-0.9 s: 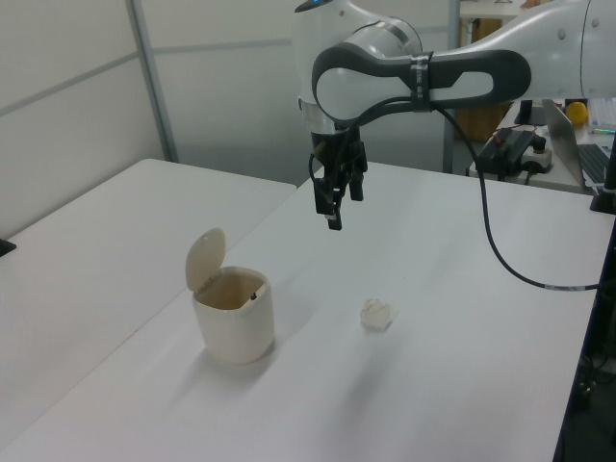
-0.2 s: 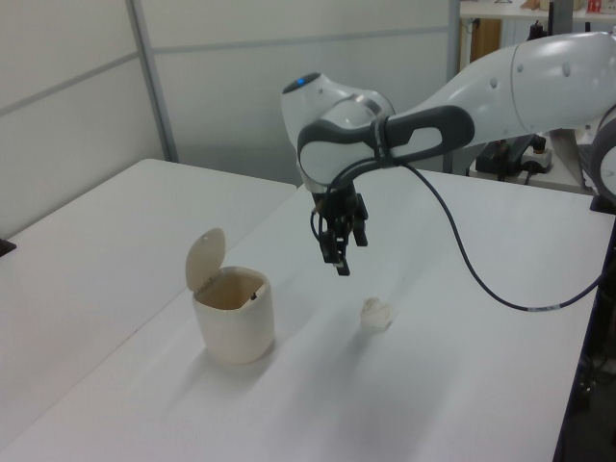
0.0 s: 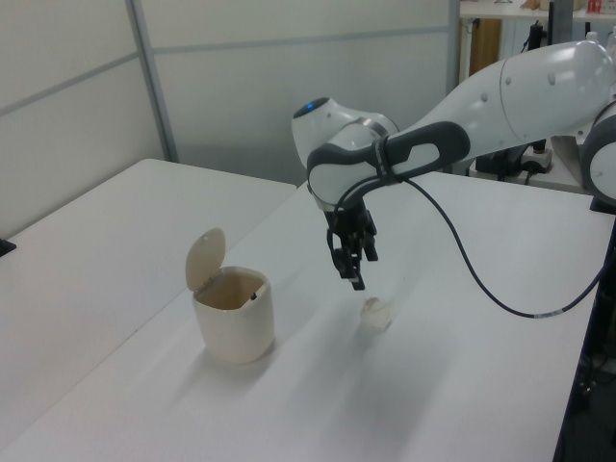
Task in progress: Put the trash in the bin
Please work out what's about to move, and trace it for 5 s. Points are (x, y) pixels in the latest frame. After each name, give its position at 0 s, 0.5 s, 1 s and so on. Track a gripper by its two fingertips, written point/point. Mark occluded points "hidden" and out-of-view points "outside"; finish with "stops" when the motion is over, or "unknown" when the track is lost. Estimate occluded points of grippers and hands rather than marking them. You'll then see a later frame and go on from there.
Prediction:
crumpled white paper: (376, 315) (376, 315) (373, 312) (339, 270) (286, 255) (253, 265) hidden hidden hidden hidden hidden
gripper: (372, 261)/(359, 288) (381, 289)/(374, 315) (377, 303)/(373, 319) (346, 267)/(343, 279) (286, 245)/(281, 258) (251, 256)/(239, 277) (279, 255)/(261, 281) (338, 212)/(318, 236) (369, 188)/(342, 216) stops

